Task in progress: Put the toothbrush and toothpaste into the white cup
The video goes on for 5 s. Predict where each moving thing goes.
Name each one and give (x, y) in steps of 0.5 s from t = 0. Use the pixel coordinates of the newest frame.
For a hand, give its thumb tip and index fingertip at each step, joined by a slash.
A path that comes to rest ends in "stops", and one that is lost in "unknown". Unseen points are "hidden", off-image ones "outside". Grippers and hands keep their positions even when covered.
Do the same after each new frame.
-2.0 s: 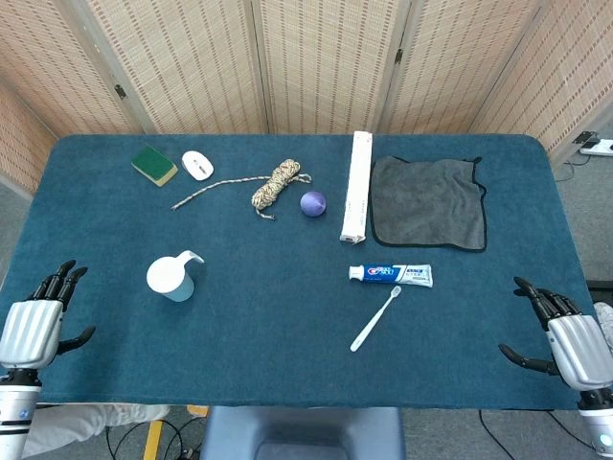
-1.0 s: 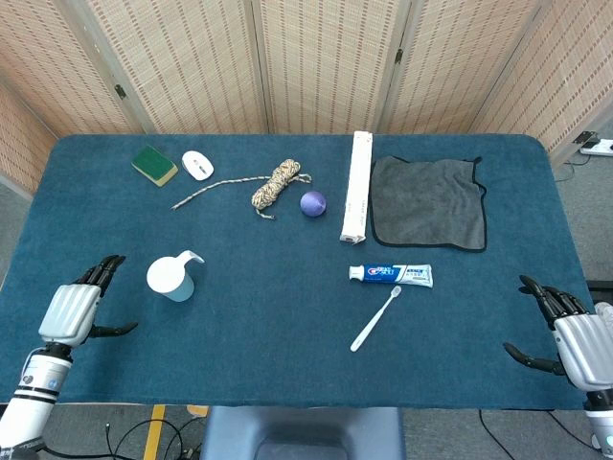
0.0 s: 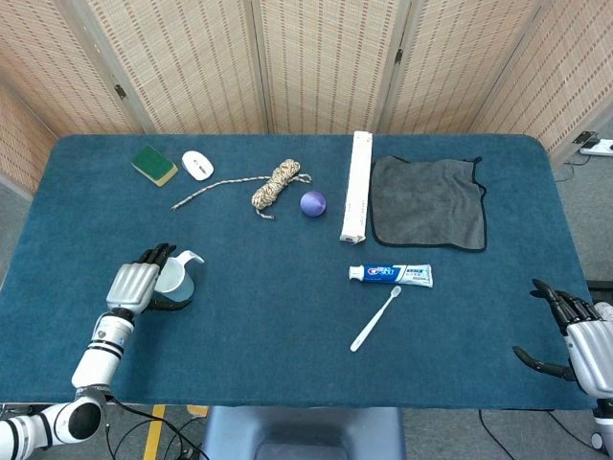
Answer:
white cup with handle: (171, 277) (171, 276) (185, 276) (228, 287) (271, 300) (292, 306) (302, 309) stops
left robot hand: (191, 300)/(176, 246) (184, 296)/(177, 248) (194, 295)/(191, 251) (233, 307)/(239, 264) (273, 322)/(287, 280) (291, 328)/(309, 287) (305, 333)/(322, 281) (308, 330)/(316, 264) (234, 295)/(234, 225) (163, 288)/(150, 220) (142, 295)/(124, 229)
right robot hand: (512, 347)/(533, 280) (514, 348)/(534, 281) (512, 347)/(532, 280) (512, 348)/(533, 280) (517, 350)/(538, 282) (520, 352)/(542, 284) (523, 352)/(547, 284) (524, 352)/(547, 283) (495, 351)/(503, 287) (435, 352)/(423, 301) (381, 358)/(361, 320)

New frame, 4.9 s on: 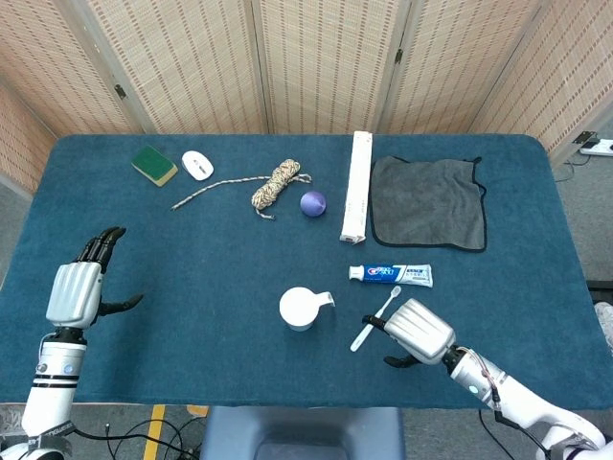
white toothbrush: (375, 319) (375, 319) (375, 319) (379, 321) (387, 331) (389, 348) (383, 351) (375, 333) (376, 322) (391, 327) (397, 319)
left robot hand: (143, 295)/(125, 229) (138, 296)/(119, 231) (134, 296)/(113, 232) (131, 297)/(109, 232) (129, 298)/(107, 233) (129, 298)/(106, 234) (130, 298)/(108, 233) (132, 298)/(112, 233) stops
right robot hand: (384, 359)/(363, 319) (367, 353)/(351, 324) (362, 351)/(347, 327) (360, 351)/(346, 329) (360, 352)/(347, 331) (357, 350)/(347, 329) (356, 337)/(354, 317) (365, 319)/(368, 300) (381, 306)/(387, 290) (404, 311)/(410, 298) (433, 327)/(443, 271)

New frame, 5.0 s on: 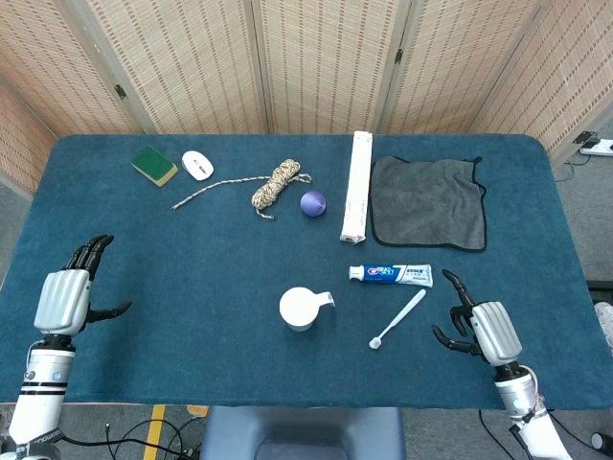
white toothbrush: (397, 319) (397, 319) (397, 319) (398, 320) (403, 322) (406, 331) (409, 342) (398, 331) (350, 302) (304, 289) (280, 286)
left robot hand: (131, 302)/(114, 237) (127, 303)/(108, 237) (122, 303)/(102, 237) (120, 305)/(100, 240) (118, 307)/(97, 242) (116, 308)/(94, 243) (115, 307)/(92, 242) (115, 306)/(92, 241) (111, 307)/(87, 241) (106, 309)/(80, 242) (106, 311)/(80, 245)
right robot hand: (433, 327)/(443, 271) (411, 341)/(408, 312) (388, 342)/(380, 316) (390, 337)/(381, 314) (392, 339)/(383, 318) (392, 339)/(385, 321) (392, 335)/(386, 319) (382, 325)/(379, 309) (335, 298)/(333, 281) (289, 285)/(286, 267) (265, 280)/(263, 262)

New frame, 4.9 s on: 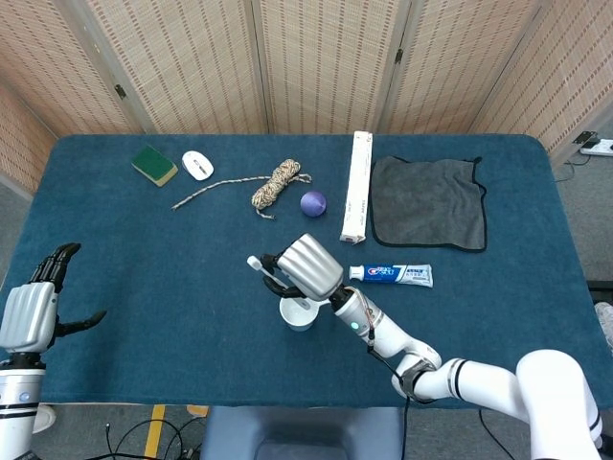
white toothbrush: (280, 284) (283, 296) (286, 305) stops
blue and white toothpaste tube: (392, 274) (392, 274) (392, 274) (392, 274) (392, 274) (392, 274) (392, 275) (390, 276) (364, 271) (348, 270) (364, 275)
right robot hand: (264, 278)/(262, 260) (270, 289)/(263, 270) (283, 296)/(268, 268) (324, 290)/(303, 246) (378, 278)/(364, 234) (373, 285)/(360, 246) (369, 289)/(357, 256) (363, 285)/(356, 256) (349, 276)/(347, 249) (354, 275)/(353, 248) (380, 281)/(377, 245)

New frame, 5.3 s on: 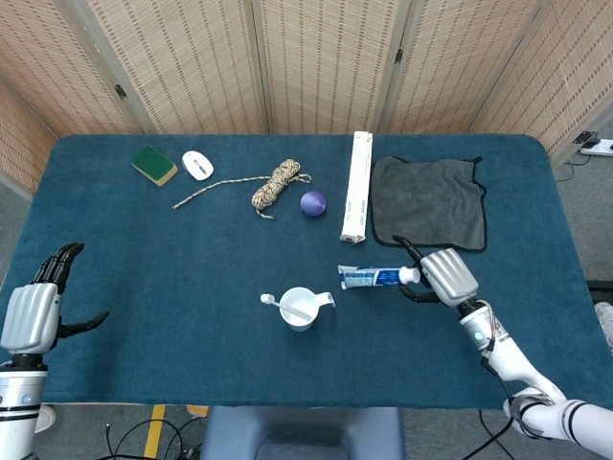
blue and white toothpaste tube: (377, 277) (379, 287) (379, 286) (377, 287) (374, 288) (371, 283) (360, 272) (335, 269) (304, 273) (294, 290) (300, 300)
left robot hand: (108, 311)/(84, 244) (108, 314)/(83, 247) (105, 315)/(79, 248) (102, 317)/(77, 249) (102, 317)/(76, 249) (100, 317)/(74, 250) (99, 316)/(73, 248) (98, 315)/(71, 247) (98, 313)/(70, 245) (91, 317)/(62, 249) (93, 318)/(65, 250)
right robot hand: (400, 287)/(394, 237) (409, 297)/(404, 246) (391, 302)/(385, 261) (371, 300)/(366, 263) (361, 297)/(356, 265) (359, 287)/(356, 260) (359, 278)/(359, 250) (341, 279)/(340, 249) (309, 286)/(306, 255) (299, 299)/(291, 272) (306, 308)/(297, 281)

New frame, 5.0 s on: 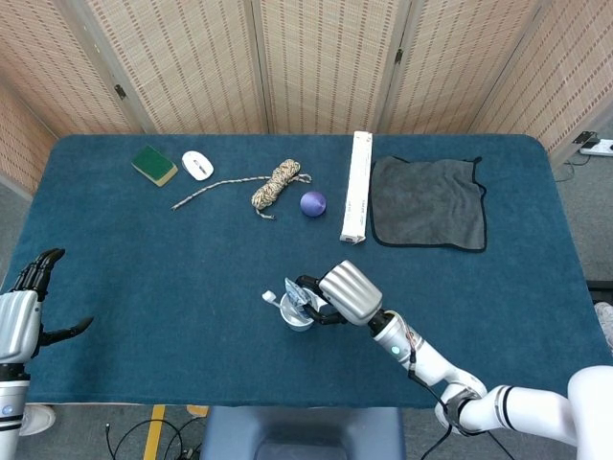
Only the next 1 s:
right robot hand: (306, 308)/(297, 281) (325, 300)/(304, 260) (393, 297)/(380, 247)

